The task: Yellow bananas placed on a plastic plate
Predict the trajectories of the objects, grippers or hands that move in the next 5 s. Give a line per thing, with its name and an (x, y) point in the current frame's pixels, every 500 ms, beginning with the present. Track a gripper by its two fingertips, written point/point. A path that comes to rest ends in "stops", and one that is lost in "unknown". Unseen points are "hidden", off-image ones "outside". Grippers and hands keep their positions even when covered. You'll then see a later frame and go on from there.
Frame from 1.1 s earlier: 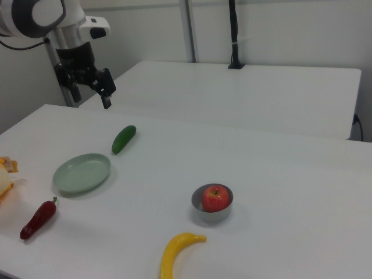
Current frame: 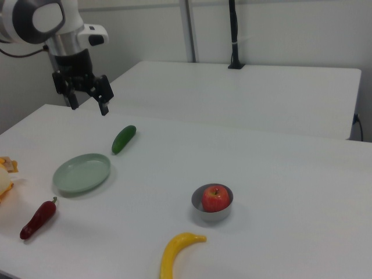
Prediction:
gripper: (104, 114)/(77, 109) (128, 137)/(99, 134) (169, 165)/(140, 161) (186, 193)/(158, 188) (186, 214)/(158, 208) (182, 226)/(154, 220) (182, 232)/(153, 226) (188, 232)/(159, 225) (192, 241)/(163, 232) (189, 254)/(160, 243) (179, 258)/(167, 253)

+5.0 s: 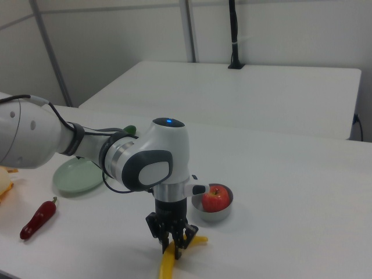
yellow banana: (173, 253) (171, 243) (158, 205) (139, 168) (115, 159) (91, 150) (84, 152) (83, 158) (81, 165) stops
gripper: (180, 258)/(166, 253) (178, 252)/(169, 249) (166, 205)/(157, 202) (144, 161)/(134, 159) (111, 143)/(102, 142) (92, 144)/(84, 142) (86, 154)/(78, 152) (83, 162)/(75, 160) (90, 159)/(68, 154) (86, 125)/(61, 118) (95, 115)/(70, 105)

